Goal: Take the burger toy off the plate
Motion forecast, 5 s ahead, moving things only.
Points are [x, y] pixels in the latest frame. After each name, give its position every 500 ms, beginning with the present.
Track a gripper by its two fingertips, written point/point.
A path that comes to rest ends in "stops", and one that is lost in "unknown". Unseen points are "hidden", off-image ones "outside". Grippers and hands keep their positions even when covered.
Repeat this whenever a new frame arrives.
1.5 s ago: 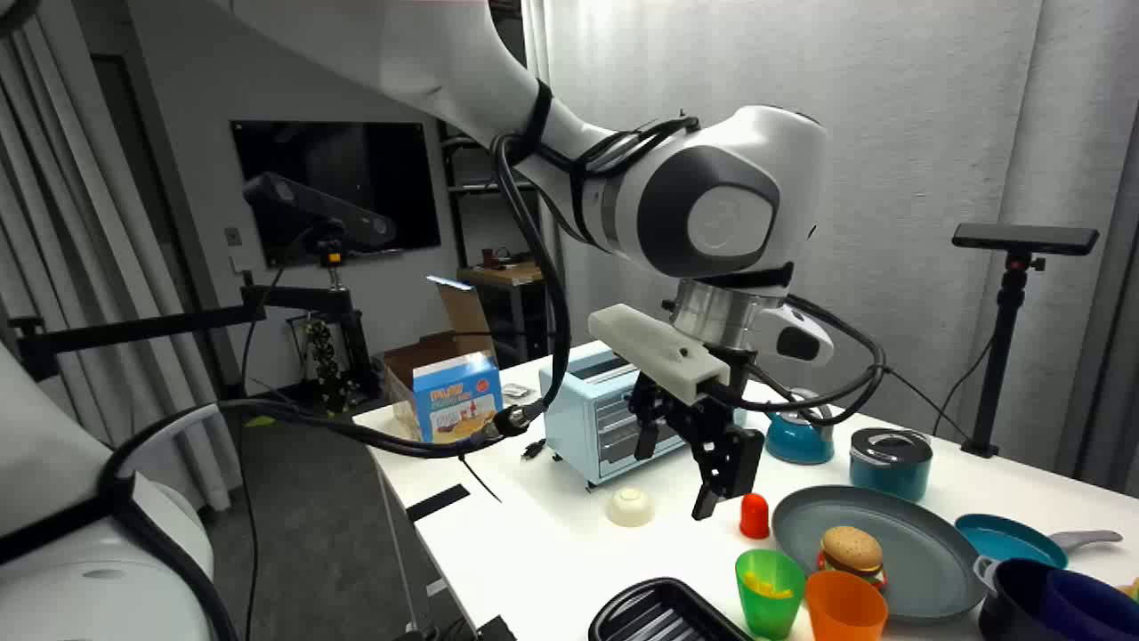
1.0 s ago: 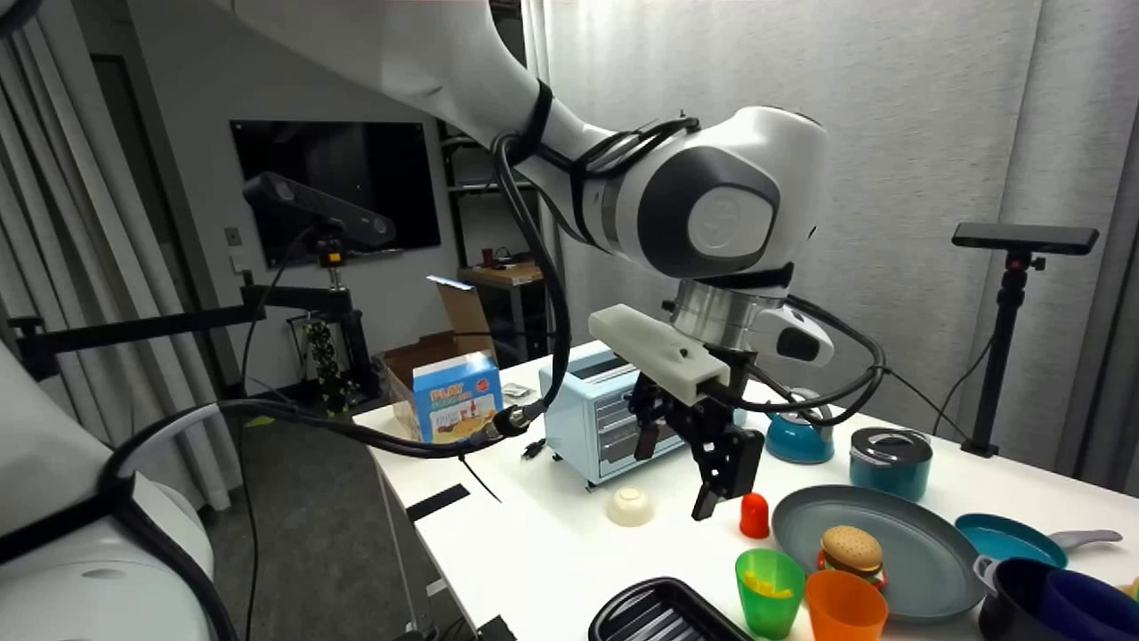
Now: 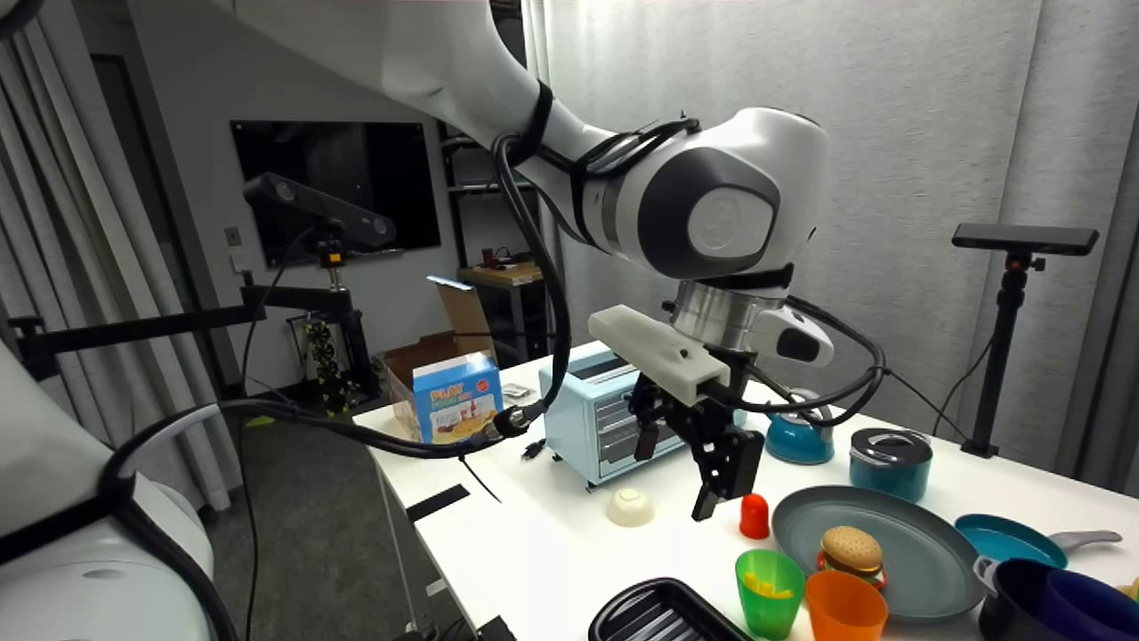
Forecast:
gripper: [702, 517]/[647, 464] [702, 517]/[647, 464] [702, 517]/[647, 464] [702, 517]/[647, 463] [702, 517]/[647, 463] [702, 517]/[647, 463] [702, 517]/[647, 464] [703, 517]/[648, 464] [722, 505]/[665, 458] [754, 502]/[693, 461] [781, 494]/[719, 455]

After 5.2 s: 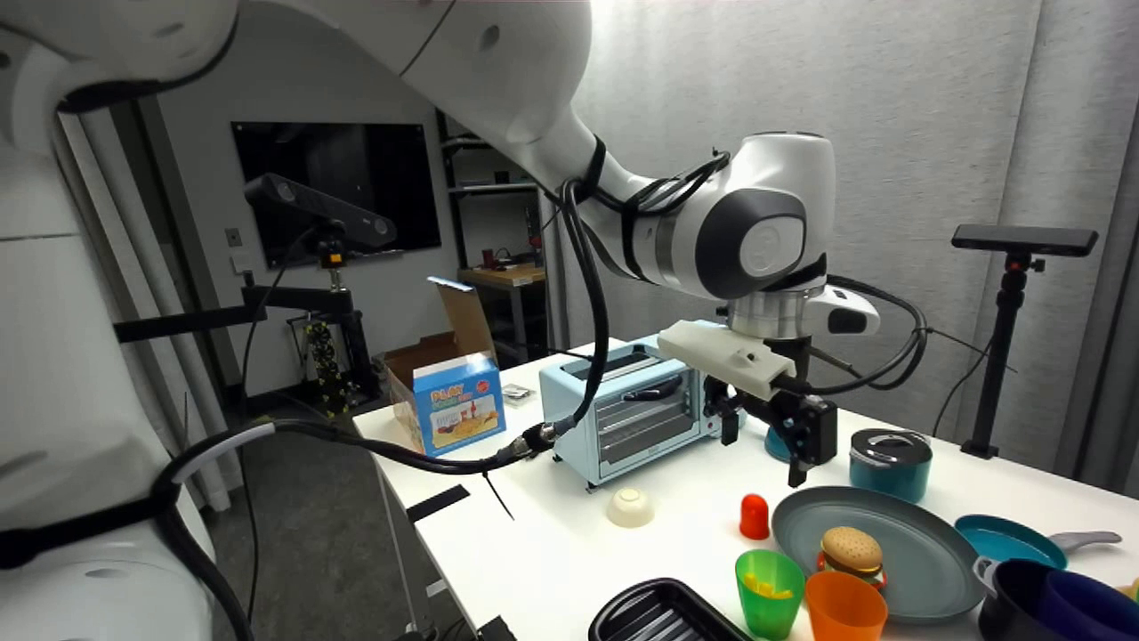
gripper: [796, 483]/[733, 446] [827, 471]/[764, 435] [848, 470]/[784, 435] [864, 468]/[800, 434] [888, 475]/[822, 441] [899, 477]/[831, 444] [900, 476]/[832, 443] [900, 476]/[832, 443] [899, 476]/[831, 443] [885, 493]/[820, 459] [877, 522]/[813, 485]

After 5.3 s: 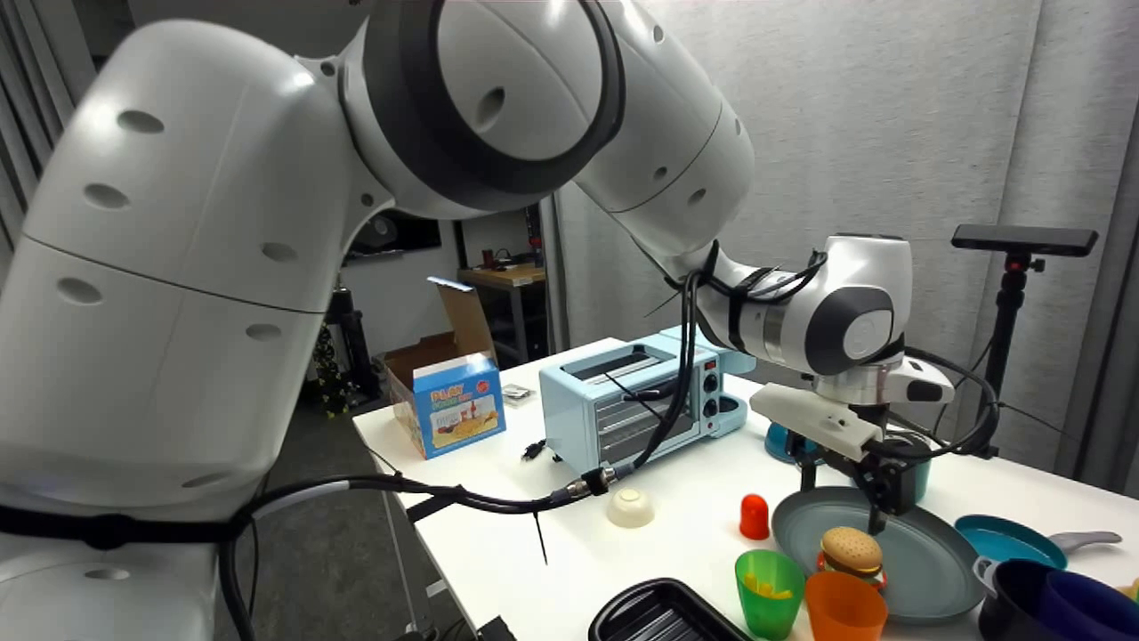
gripper: [875, 531]/[812, 493] [885, 548]/[819, 508] [888, 555]/[823, 515] [882, 567]/[818, 527] [882, 570]/[818, 530] [887, 566]/[822, 527] [890, 563]/[825, 524] [890, 562]/[825, 524] [890, 562]/[825, 524] [885, 565]/[820, 527] [896, 564]/[831, 527]

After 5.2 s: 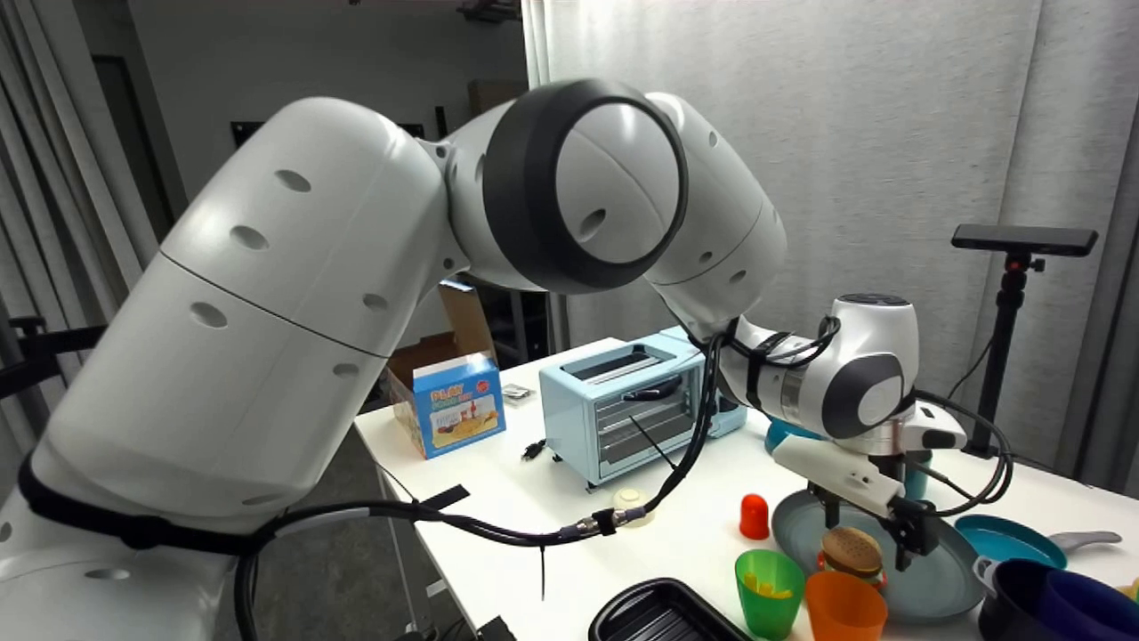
toy burger: [851, 561] [851, 561] [851, 561] [851, 561] [853, 562] [857, 560] [879, 544] [929, 531] [974, 562] [1019, 592] [1065, 623]
gripper: [901, 566]/[836, 529] [903, 569]/[837, 532] [902, 570]/[836, 532] [891, 575]/[826, 537] [883, 573]/[832, 543] [889, 572]/[837, 542] [901, 557]/[847, 526] [972, 536]/[907, 503] [1023, 545]/[947, 508] [1062, 588]/[976, 543] outside/[1035, 600]

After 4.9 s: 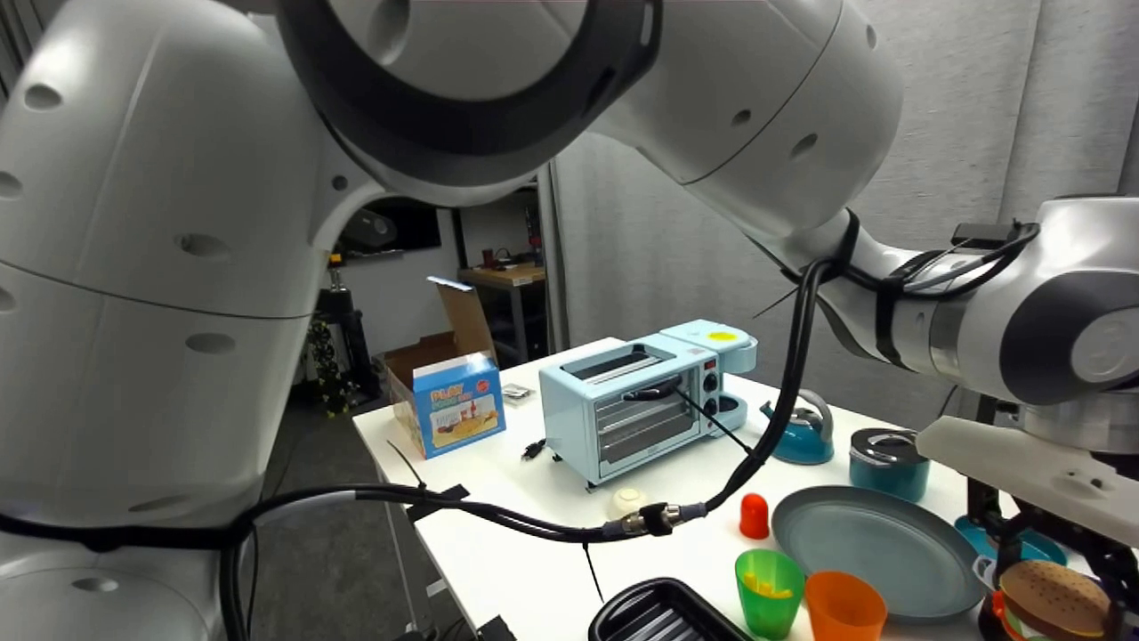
toy burger: [1052, 614] [1091, 639] hidden hidden hidden hidden hidden hidden hidden hidden hidden
gripper: [1116, 639]/[1017, 583] outside outside outside outside outside outside outside outside outside outside

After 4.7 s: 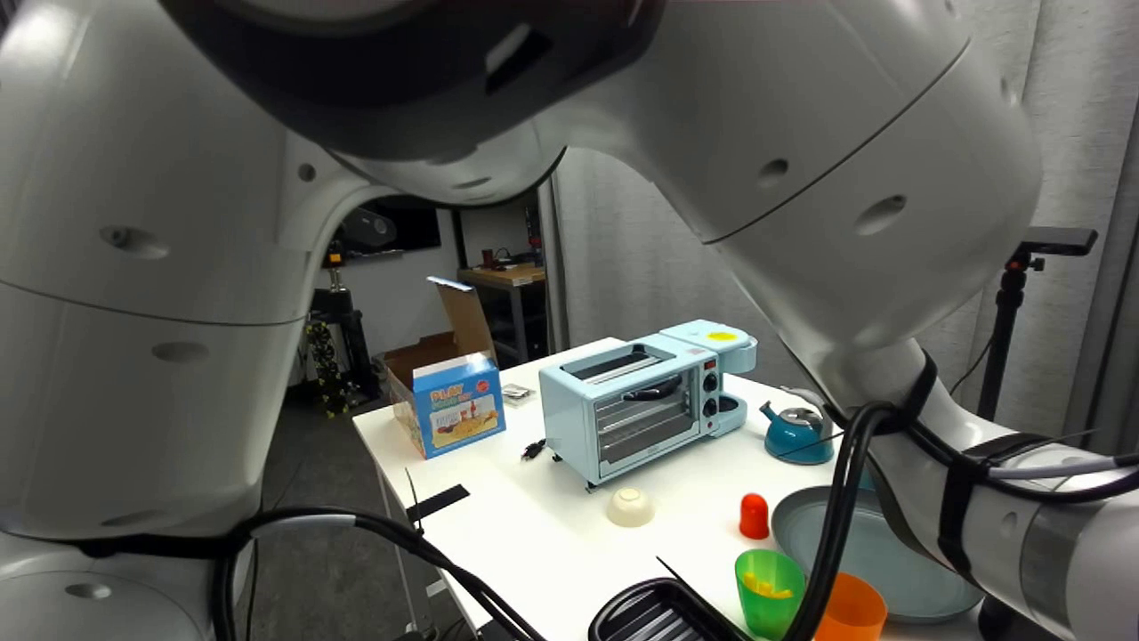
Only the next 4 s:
gripper: outside outside outside outside outside [1025, 620]/[918, 565] [944, 551]/[855, 511] [896, 537]/[812, 502] [891, 540]/[808, 506]

